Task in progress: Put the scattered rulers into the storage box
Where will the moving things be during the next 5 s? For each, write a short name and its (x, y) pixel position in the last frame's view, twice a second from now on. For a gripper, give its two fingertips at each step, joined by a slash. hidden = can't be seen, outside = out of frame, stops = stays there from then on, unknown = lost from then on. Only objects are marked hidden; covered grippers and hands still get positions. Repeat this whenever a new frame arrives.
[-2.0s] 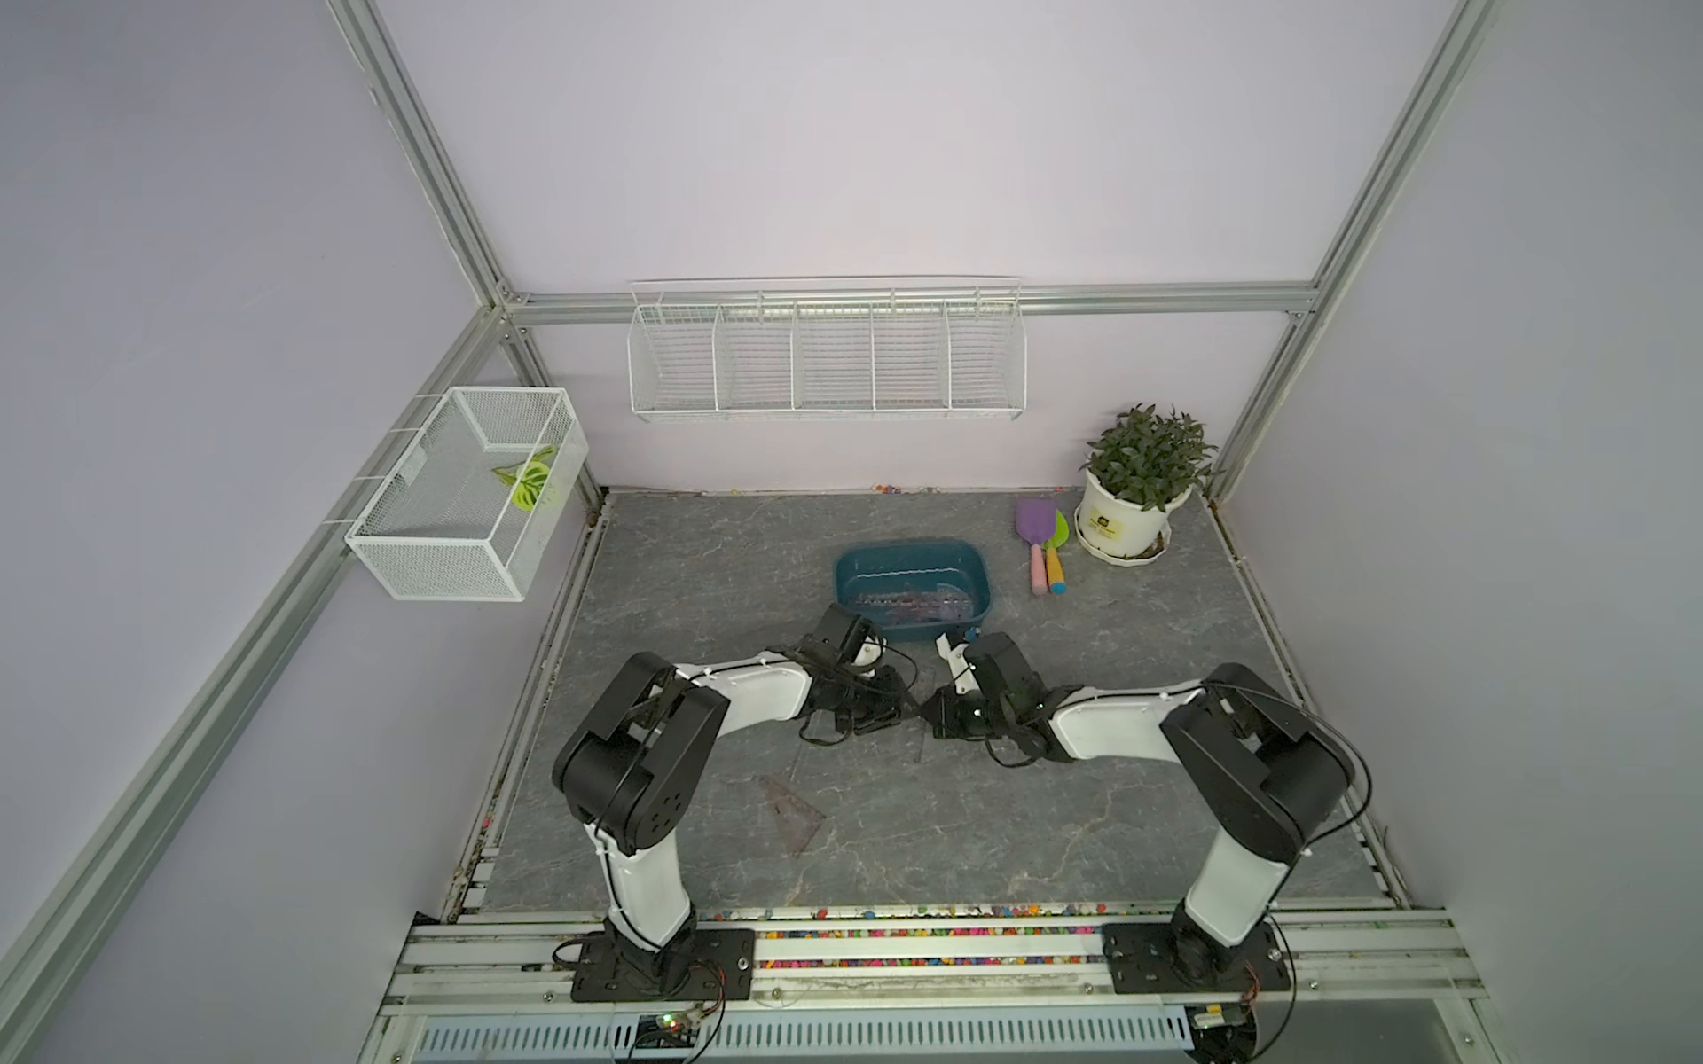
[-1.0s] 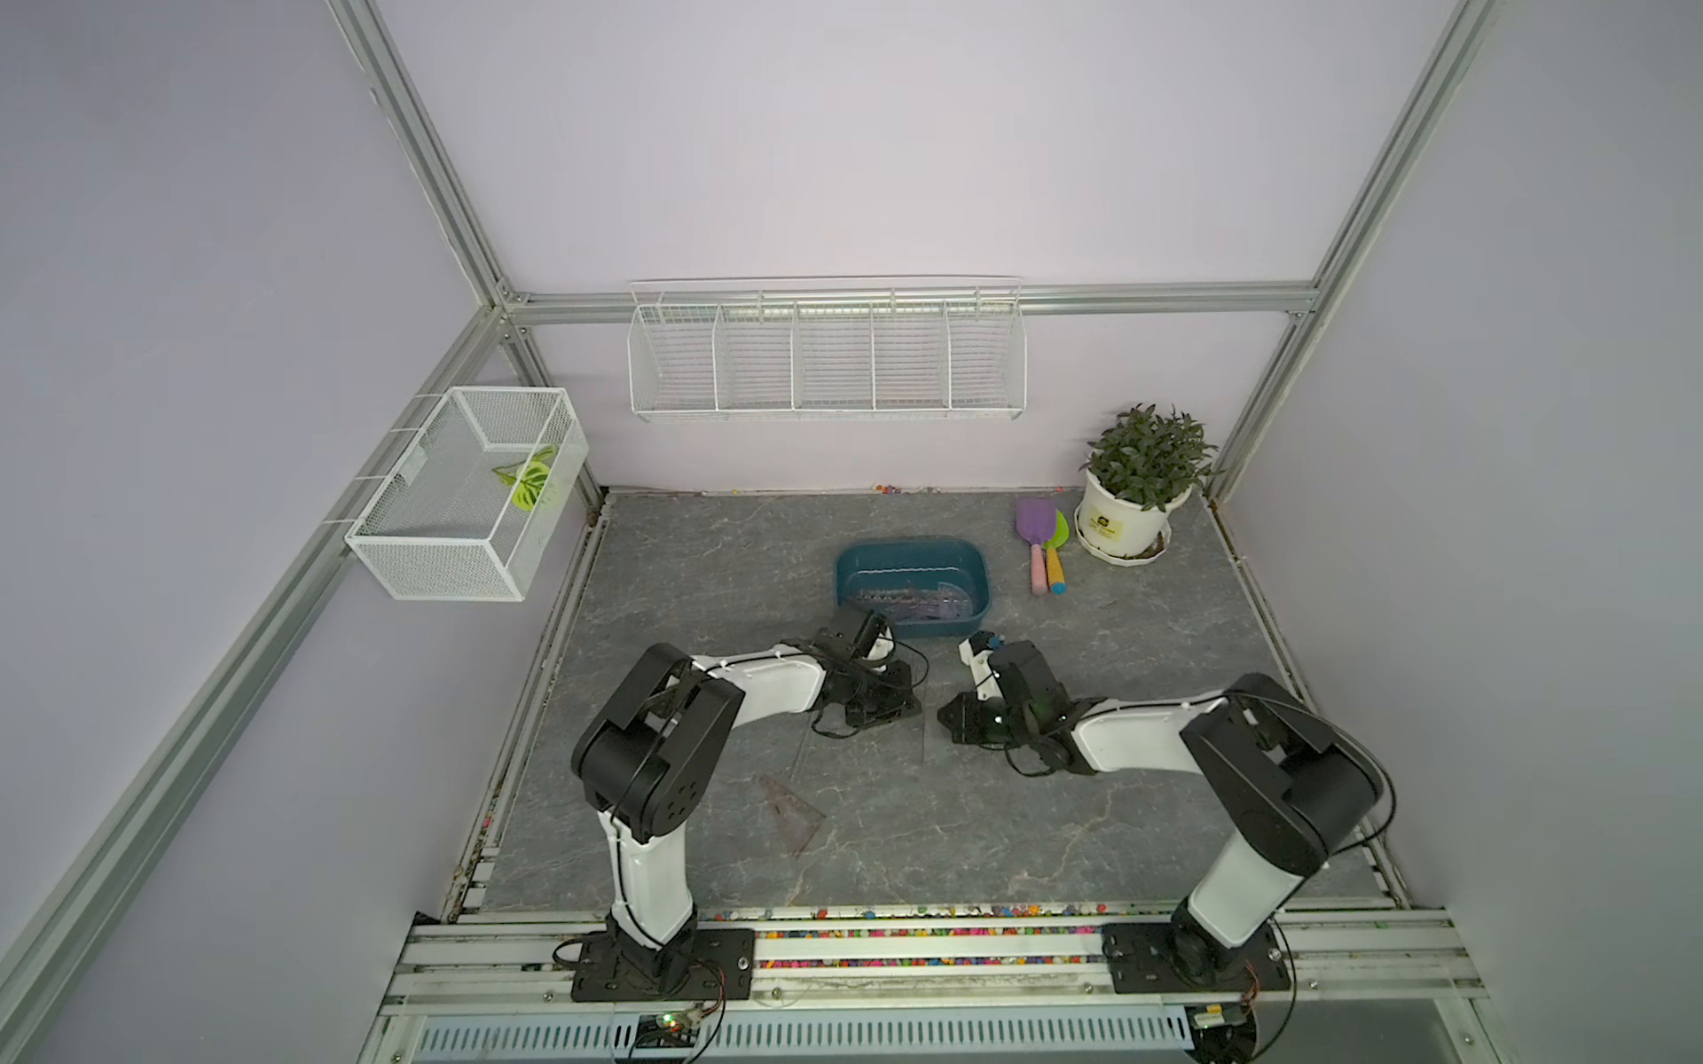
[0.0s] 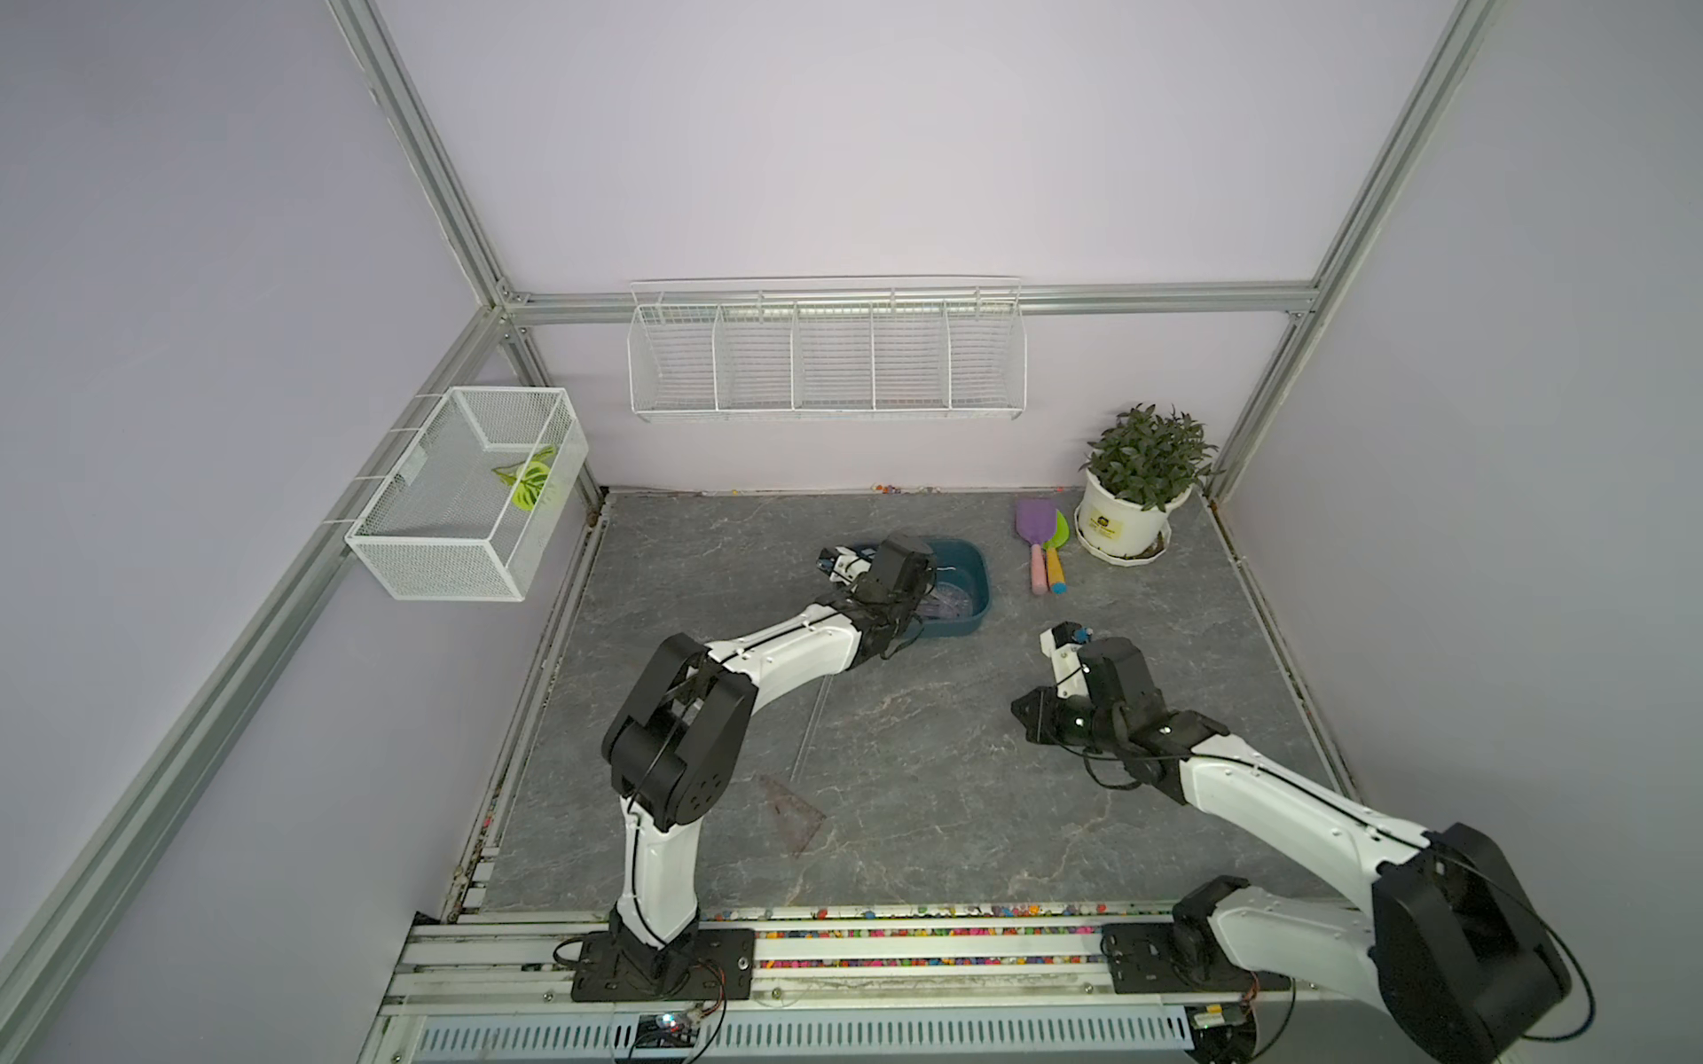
long clear straight ruler: (809, 726) (809, 726) (809, 726) (809, 726) (809, 726) (809, 726) (809, 726) (812, 726) (841, 728) (882, 729) (898, 727)
left gripper: (929, 606)/(931, 598) (935, 606)/(938, 598) (937, 609)/(939, 601) (935, 613)/(941, 598) (931, 608)/(944, 585) (881, 644)/(897, 624) (830, 698)/(849, 686) (829, 716)/(850, 707) (851, 723)/(872, 717) (892, 736)/(913, 732) (875, 705)/(893, 695)
right gripper: (1014, 713)/(1011, 702) (1019, 720)/(1016, 711) (1019, 721)/(1017, 713) (1019, 721)/(1017, 713) (1019, 721)/(1017, 713) (987, 718)/(985, 710) (953, 716)/(950, 708) (952, 716)/(949, 708) (962, 722)/(960, 712) (989, 760)/(985, 749) (970, 795)/(963, 783)

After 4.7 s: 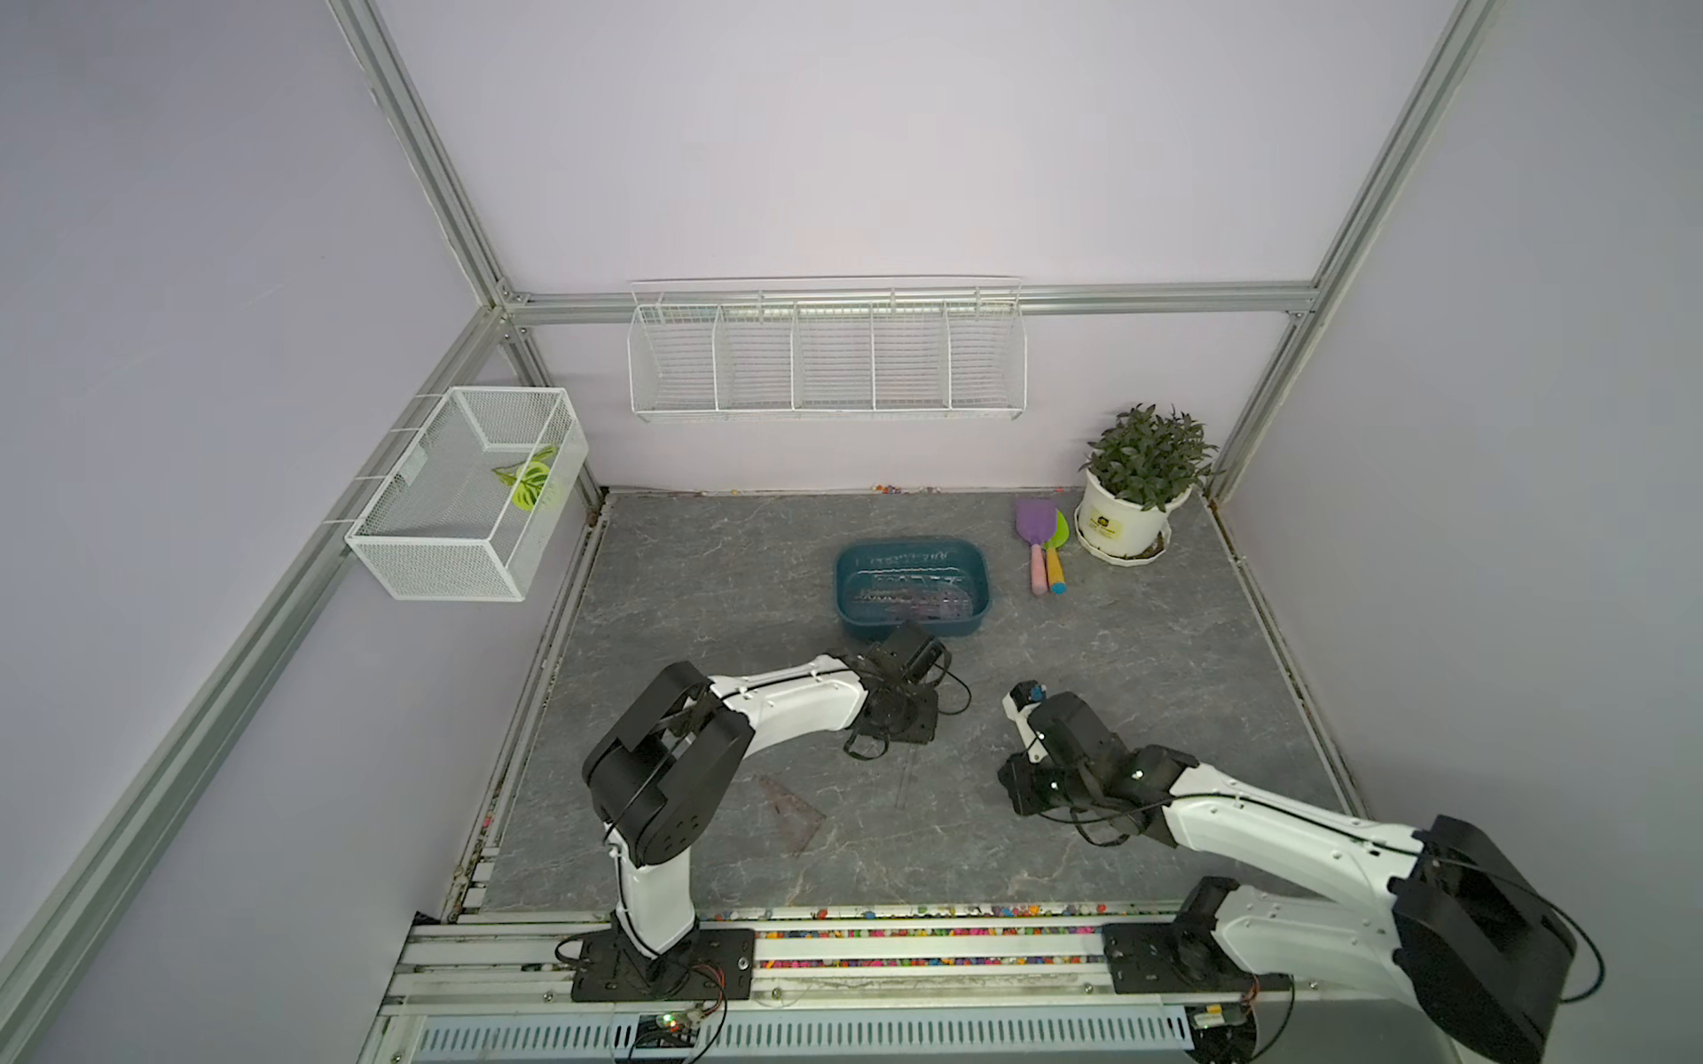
left gripper: (910, 742)/(931, 739) (851, 681)/(868, 665) (804, 692)/(814, 676) (785, 684)/(793, 668) (772, 682)/(778, 665) (758, 681)/(764, 663) (753, 675)/(759, 657) stops
right gripper: (1003, 782)/(998, 771) (947, 803)/(939, 790) (884, 779)/(876, 766) (876, 761)/(865, 750) (892, 750)/(884, 734) (909, 739)/(903, 719) (912, 737)/(906, 716) (910, 737)/(905, 718) (908, 731)/(905, 718) stops

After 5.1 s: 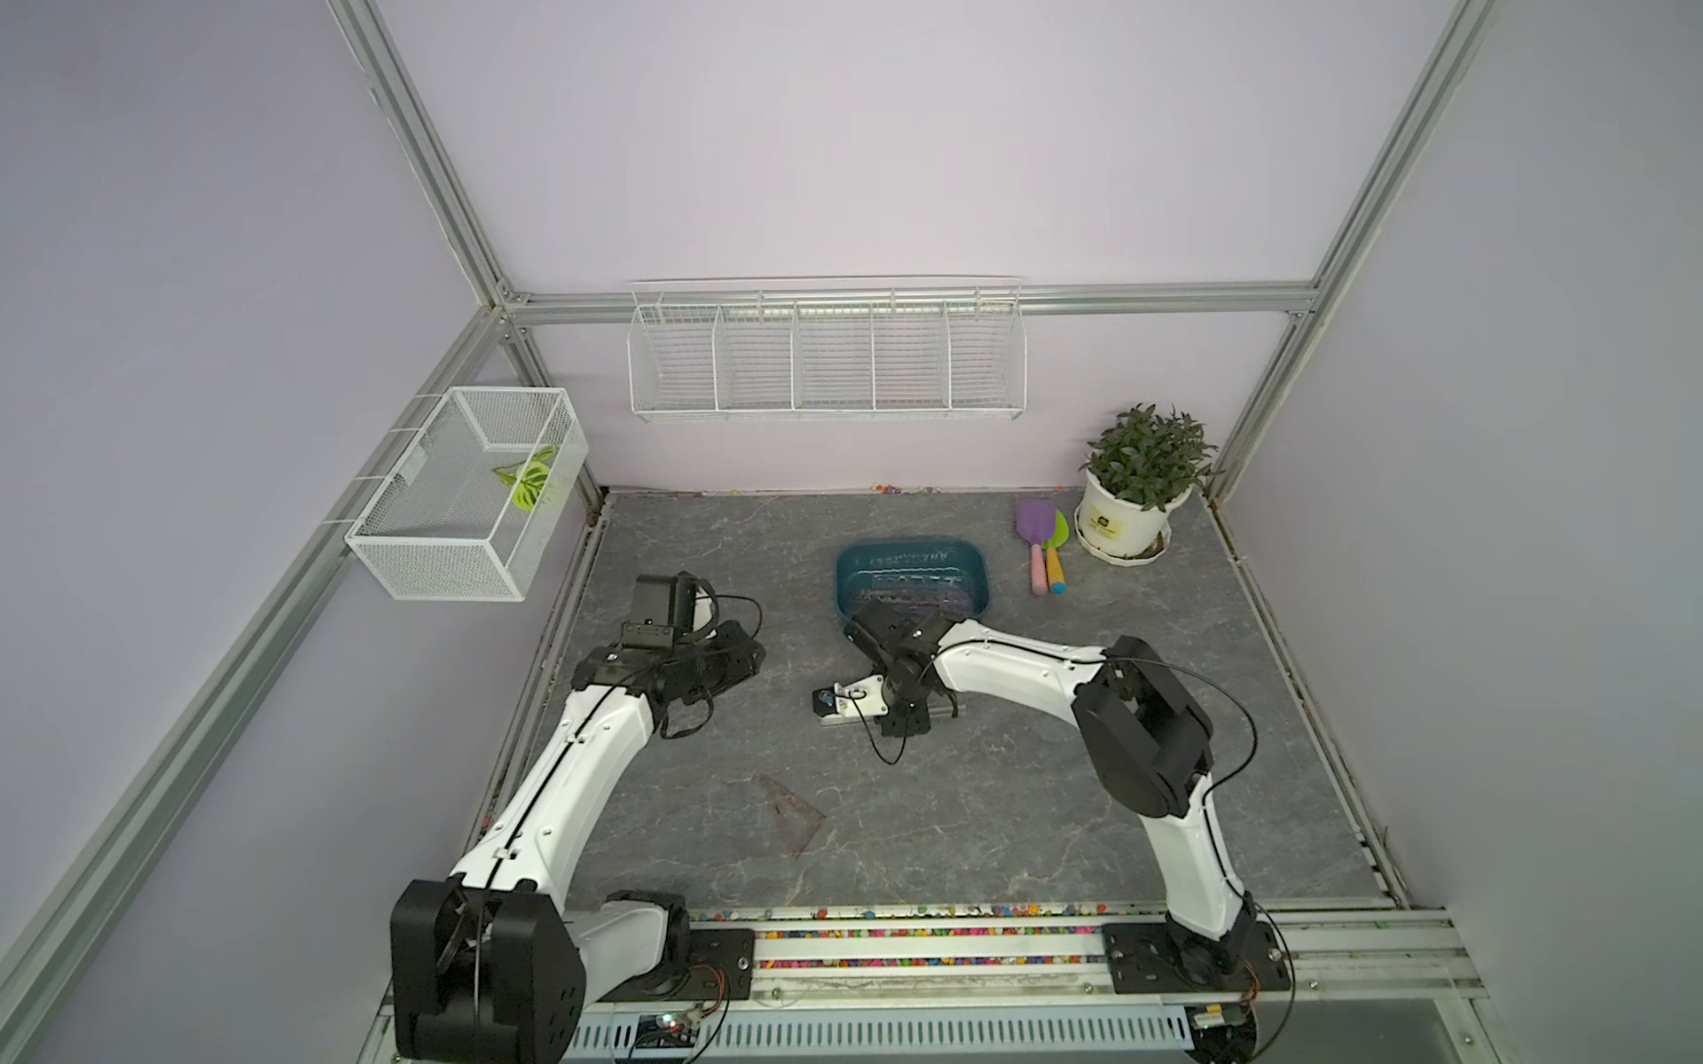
long clear straight ruler: (894, 713) (900, 697) (903, 658) (908, 610) (912, 591) stops
left gripper: (756, 665)/(764, 649) (758, 663)/(766, 647) (764, 654)/(772, 638) (771, 642)/(779, 626) (774, 635)/(782, 619) (772, 632)/(780, 616) (772, 629)/(780, 613) (772, 628)/(780, 612) (774, 663)/(784, 645) (774, 757)/(787, 739) (783, 797)/(795, 780)
right gripper: (905, 721)/(905, 713) (911, 705)/(911, 697) (915, 666)/(915, 658) (920, 619)/(920, 611) (923, 601)/(923, 593) (921, 599)/(921, 591) (921, 601)/(921, 588) (919, 604)/(919, 585) (896, 641)/(900, 622) (861, 753)/(853, 736) (843, 805)/(831, 789)

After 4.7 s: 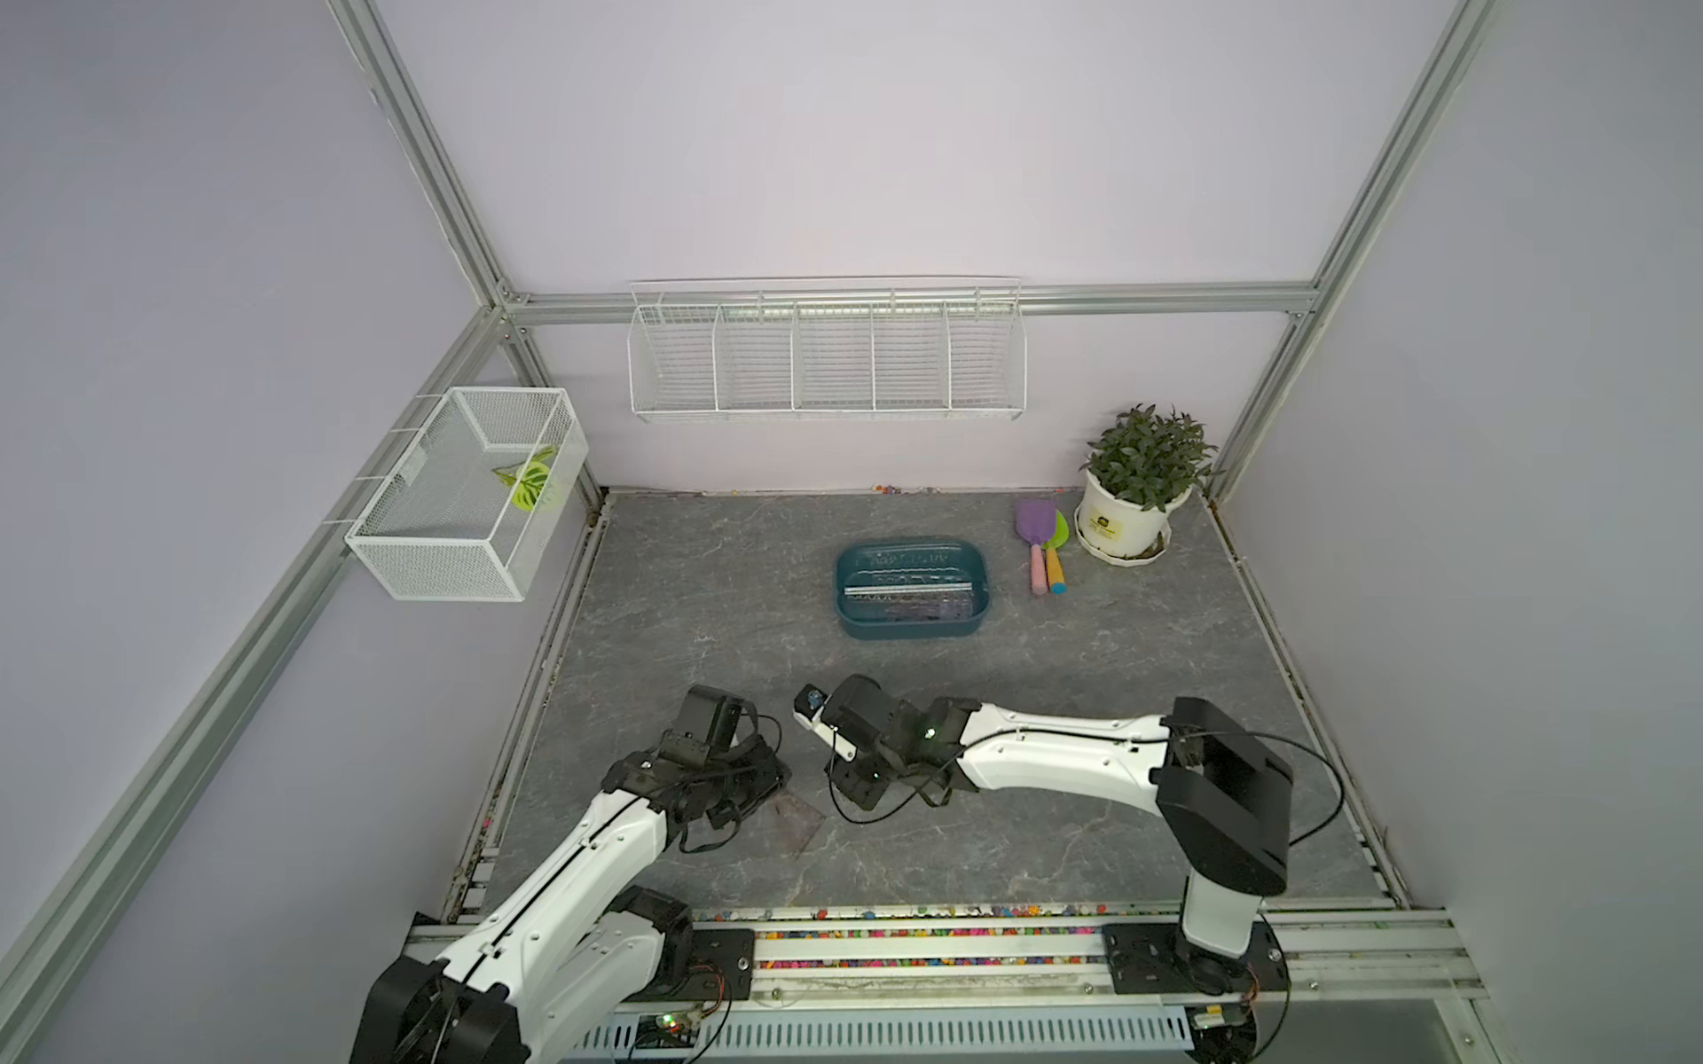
translucent pink triangle ruler: (793, 811) (803, 813) (817, 812) (834, 807) (835, 806) (837, 800) (856, 778) (869, 764) stops
left gripper: (774, 793)/(788, 774) (787, 799)/(799, 784) (805, 796)/(816, 783) (829, 779)/(840, 766) (809, 792)/(820, 777) (809, 788)/(819, 772) (836, 762)/(847, 748) (850, 751)/(862, 738) (851, 763)/(860, 749) stops
right gripper: (849, 795)/(835, 779) (841, 810)/(829, 794) (844, 815)/(833, 799) (864, 802)/(853, 786) (854, 837)/(843, 821) (849, 836)/(838, 820) (873, 812)/(861, 796) (901, 785)/(890, 769) (894, 765)/(885, 751) stops

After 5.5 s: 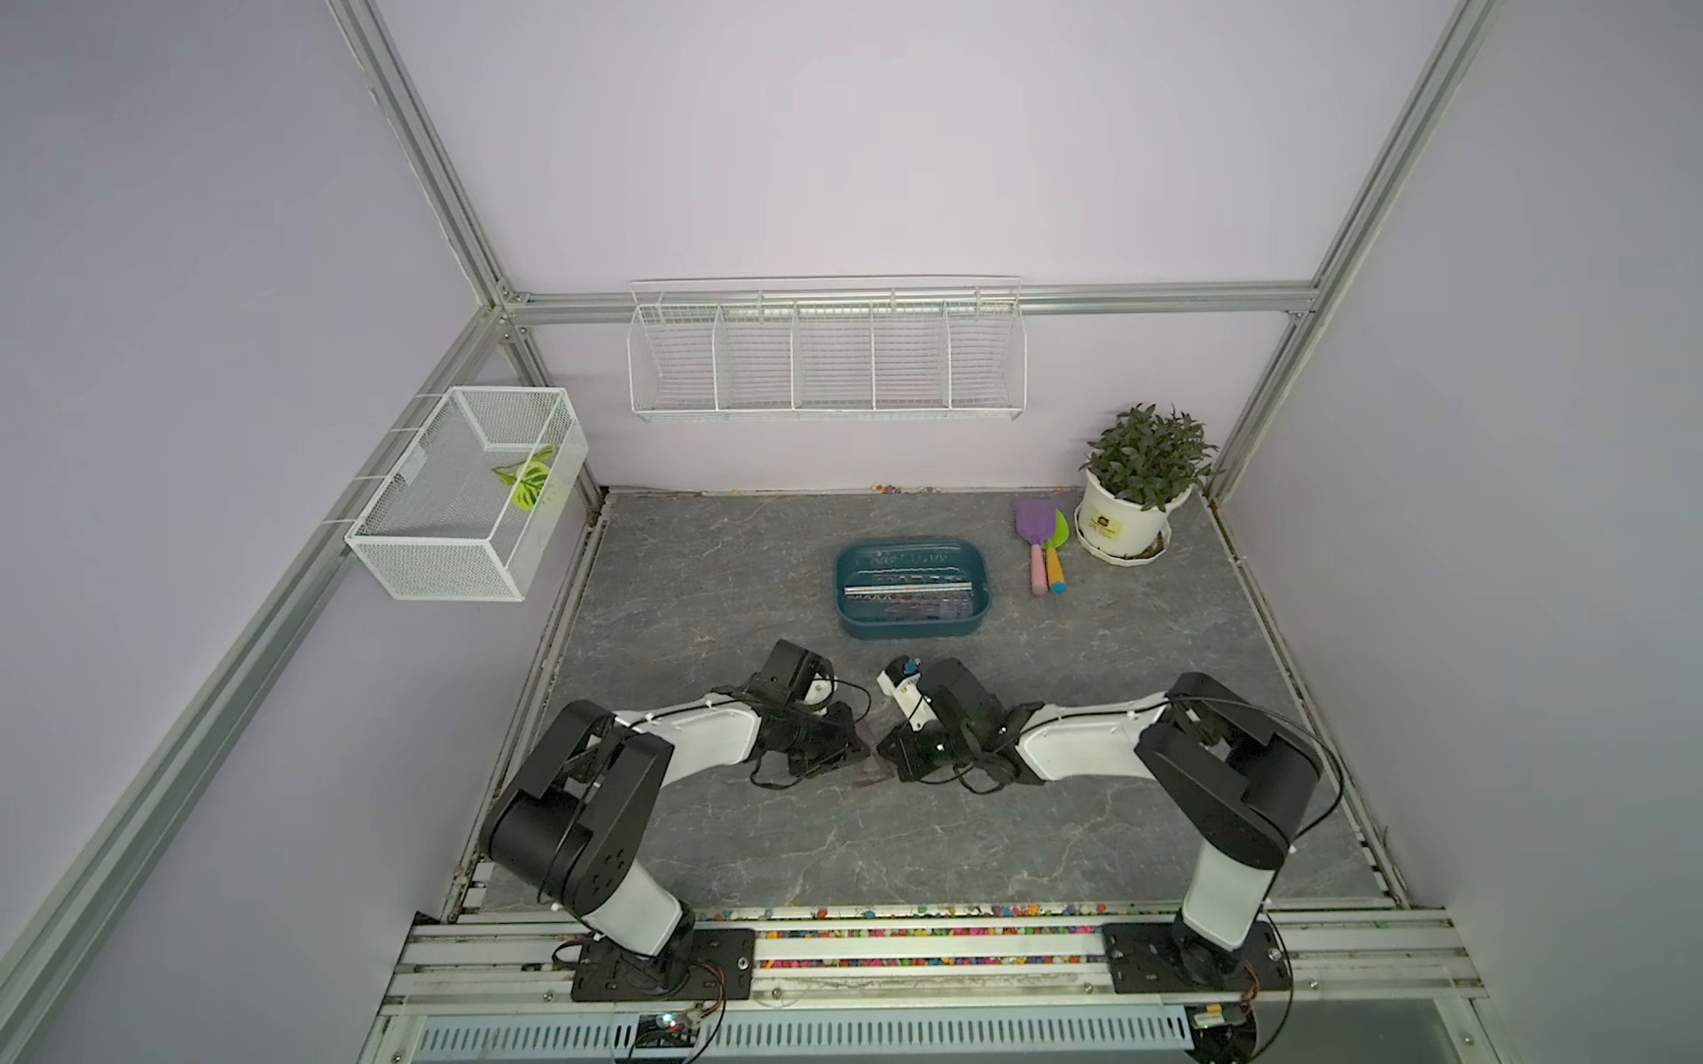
translucent pink triangle ruler: (870, 758) (868, 714) (881, 652) (894, 596) stops
left gripper: (865, 755)/(868, 747) (871, 718)/(874, 710) (881, 653)/(884, 645) (889, 596)/(891, 588) (886, 588)/(889, 580) (889, 583)/(891, 575) (886, 594)/(889, 585) (884, 595)/(889, 583) (879, 601)/(887, 584) (867, 595)/(878, 577) (809, 604)/(833, 590)
right gripper: (884, 755)/(876, 745) (929, 728)/(923, 717) (957, 713)/(952, 702) (968, 705)/(963, 694) (968, 708)/(963, 697) (968, 710)/(963, 700) (971, 710)/(966, 699) (971, 708)/(966, 698) (973, 708)/(967, 697) (979, 701)/(974, 690) (1036, 681)/(1070, 674)

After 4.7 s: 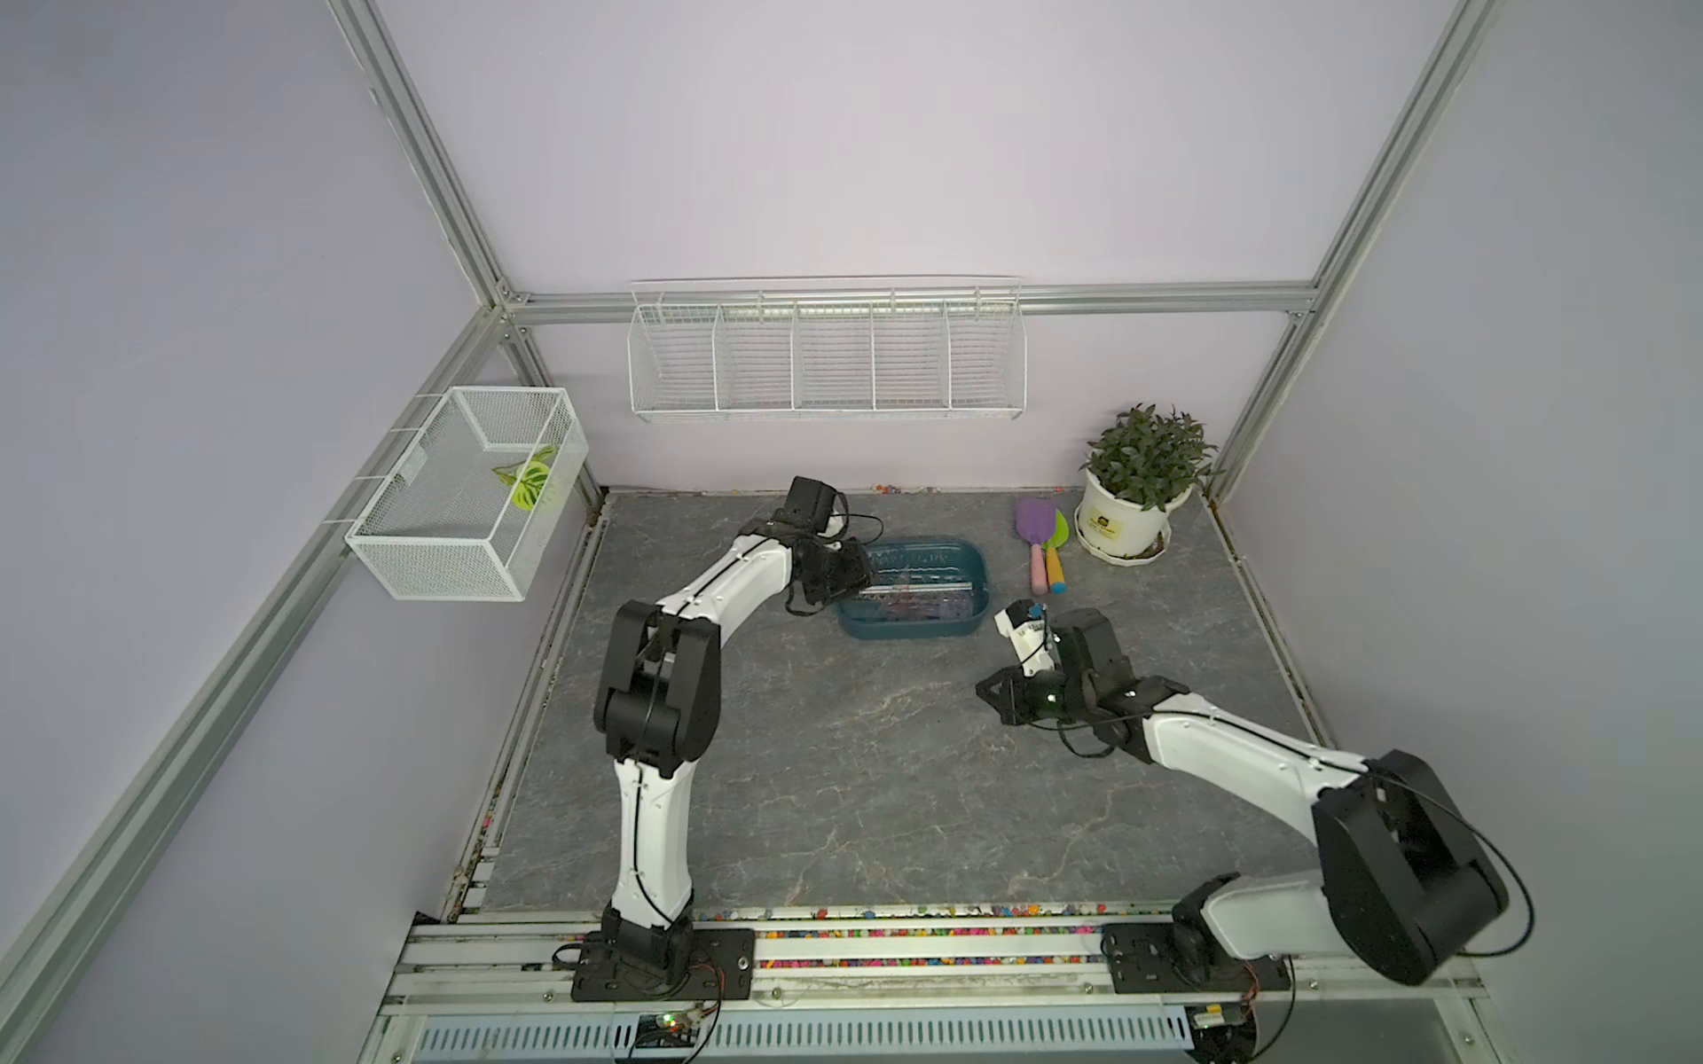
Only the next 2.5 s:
left gripper: (862, 591)/(873, 572) (782, 610)/(813, 599) (682, 636)/(722, 630) (671, 636)/(714, 630) stops
right gripper: (982, 697)/(977, 686) (1064, 673)/(1116, 668) (1101, 647)/(1177, 645) (1109, 626)/(1179, 626) (1105, 630)/(1174, 628) (1097, 633)/(1166, 630)

